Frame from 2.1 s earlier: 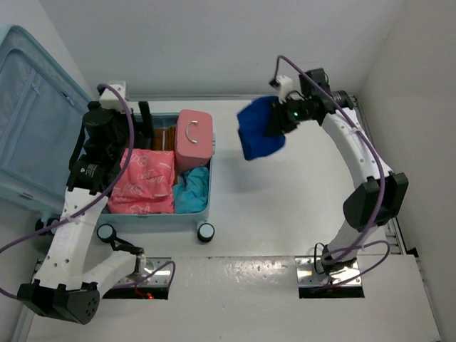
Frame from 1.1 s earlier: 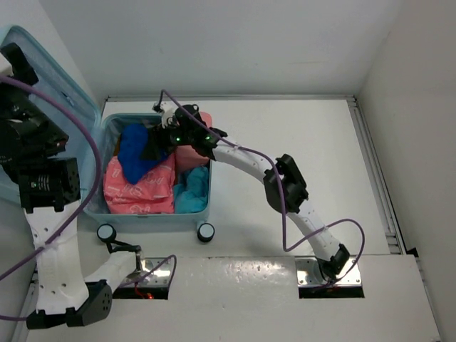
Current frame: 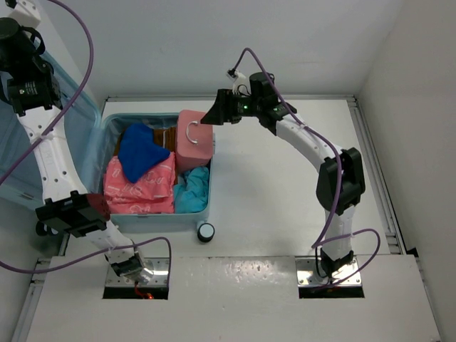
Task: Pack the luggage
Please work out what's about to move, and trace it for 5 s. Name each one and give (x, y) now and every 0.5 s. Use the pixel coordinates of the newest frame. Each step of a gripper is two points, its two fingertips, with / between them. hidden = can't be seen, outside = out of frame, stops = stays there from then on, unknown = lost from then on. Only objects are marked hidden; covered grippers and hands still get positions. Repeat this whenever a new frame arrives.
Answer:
light blue wheeled suitcase: (96, 144) (96, 144) (96, 144) (96, 144) (96, 144) (97, 143) (117, 150) (144, 160) (144, 160) (152, 160) (188, 158)
robot's left gripper: outside outside/(11, 57) outside/(29, 63) (22, 47)/(50, 61) outside/(27, 55) outside (95, 44)/(106, 55) (257, 40)/(284, 66) (18, 83)/(53, 78) (55, 174)/(70, 171) (104, 167)/(115, 168)
robot's right gripper: (203, 120)/(213, 119) (203, 120)/(214, 119) (202, 122)/(213, 121) (202, 124)/(213, 123) (200, 126)/(211, 124) (200, 127)/(211, 125) (218, 126)/(229, 127) (229, 132)/(240, 137) (240, 133)/(243, 133) (234, 147)/(237, 146) (253, 170)/(253, 165)

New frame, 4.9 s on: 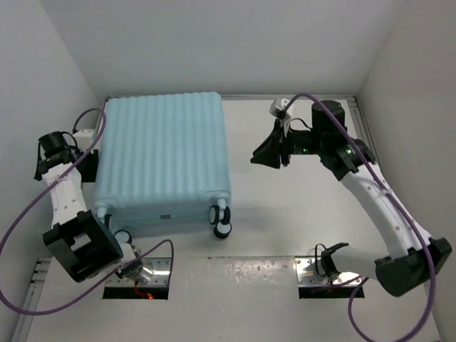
light blue wheeled suitcase: (163, 160) (257, 155) (289, 147) (299, 130) (306, 120) (306, 120) (306, 120) (306, 120) (304, 119) (299, 119) (288, 125)
robot's left gripper: (90, 175)/(100, 176) (192, 135)/(202, 139) (190, 121)/(206, 124) (191, 128)/(207, 134) (219, 101)/(234, 104) (222, 102)/(232, 102) (222, 105)/(233, 107) (219, 105)/(231, 106) (228, 124)/(237, 127) (235, 153)/(240, 159) (238, 166)/(242, 174)
robot's right gripper: (250, 159)/(252, 154) (263, 198)/(264, 196) (278, 199)/(278, 199) (331, 180)/(331, 180) (332, 170)/(339, 169) (326, 169)/(334, 168) (375, 129)/(382, 131) (382, 123)/(384, 123) (366, 122)/(369, 122) (345, 117)/(354, 115) (330, 121)/(337, 117)

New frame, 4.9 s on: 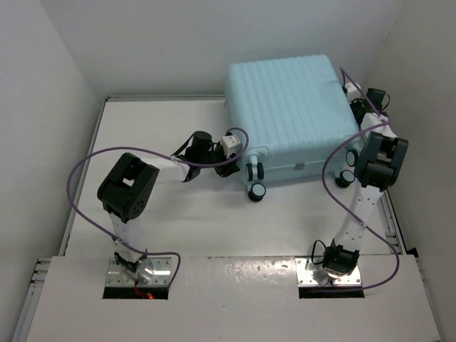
light blue wheeled suitcase: (290, 122) (272, 146) (268, 145) (268, 145) (268, 145) (271, 144) (267, 137) stops
robot's left gripper: (237, 162)/(241, 169) (265, 212)/(263, 226) (255, 166)/(259, 190) (187, 71)/(209, 80) (207, 80)/(217, 83) (221, 88)/(232, 94) (200, 111)/(214, 115) (194, 126)/(209, 124) (196, 132)/(209, 130) (206, 139)/(211, 138) (209, 139)/(212, 139)
robot's right gripper: (333, 120)/(341, 117) (302, 93)/(316, 81) (323, 54)/(338, 51) (375, 127)/(375, 127) (345, 177)/(345, 177) (325, 161)/(325, 161) (319, 115)/(324, 118) (347, 94)/(356, 99) (329, 152)/(331, 151) (308, 199)/(308, 197) (304, 217)/(304, 214)

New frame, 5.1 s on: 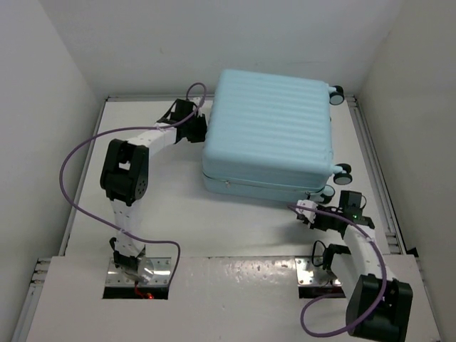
light blue wheeled suitcase: (270, 138) (269, 130) (247, 127) (230, 128) stops
robot's left gripper: (209, 139)/(212, 139) (206, 140)/(208, 140) (186, 140)/(188, 139) (168, 144)/(171, 143) (168, 145)/(171, 144) (168, 145)/(171, 144) (168, 145)/(171, 144) (168, 145)/(171, 144) (168, 145)/(171, 144) (168, 146)/(170, 144) (165, 150)/(167, 149)
robot's right gripper: (303, 217)/(304, 214) (301, 193)/(303, 191) (290, 181)/(294, 176) (291, 172)/(302, 168) (275, 187)/(281, 184) (272, 178)/(278, 176) (274, 176)/(274, 176) (273, 176)/(275, 175) (272, 175)/(272, 175) (279, 174)/(279, 174) (291, 172)/(291, 172)

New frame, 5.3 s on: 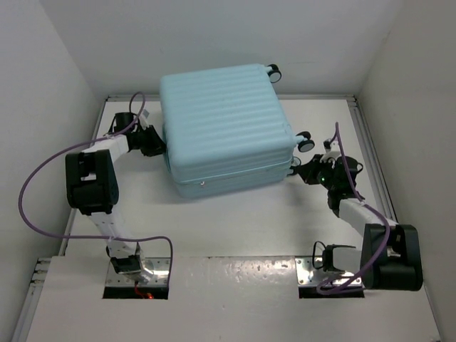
light blue wheeled suitcase: (227, 130) (226, 127) (223, 120) (220, 112) (220, 111) (220, 111) (220, 114) (203, 128) (194, 132) (201, 126) (205, 123)
robot's left gripper: (164, 151)/(166, 150) (164, 149)/(166, 148) (163, 139)/(165, 138) (163, 138)/(165, 137) (157, 134)/(164, 131) (141, 118)/(155, 113) (131, 121)/(148, 115) (100, 131)/(122, 123) (102, 176)/(122, 163) (120, 163)/(138, 150) (128, 150)/(144, 140)
robot's right gripper: (298, 167)/(298, 167) (298, 153)/(298, 153) (292, 125)/(292, 125) (280, 102)/(280, 102) (278, 103)/(284, 102) (284, 102)/(295, 99) (279, 117)/(284, 114) (253, 146)/(254, 136) (226, 182)/(222, 166) (303, 100)/(319, 93) (299, 119)/(304, 120)

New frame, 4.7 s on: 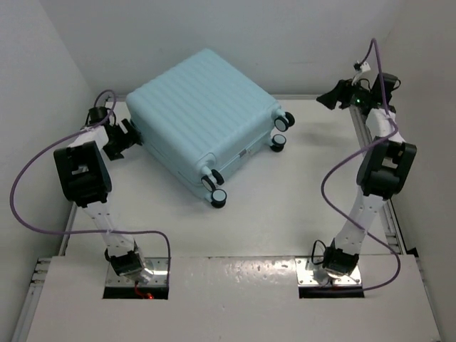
light blue wheeled suitcase: (204, 123) (205, 123) (205, 123) (206, 122) (210, 119) (212, 117) stops
robot's left gripper: (124, 155)/(141, 143) (128, 150)/(144, 140) (138, 168)/(154, 157) (139, 168)/(154, 157) (143, 158)/(157, 145) (147, 136)/(160, 124) (121, 130)/(143, 123) (134, 150)/(157, 152) (171, 183)/(175, 189) (206, 194)/(211, 201) (212, 169)/(224, 176)
robot's right gripper: (317, 98)/(327, 95) (279, 131)/(283, 134) (277, 132)/(279, 134) (271, 135)/(273, 137) (268, 151)/(270, 153) (265, 156)/(266, 158) (282, 140)/(295, 133) (259, 183)/(259, 182) (263, 179)/(263, 179) (279, 178)/(281, 177) (286, 179)/(288, 179)

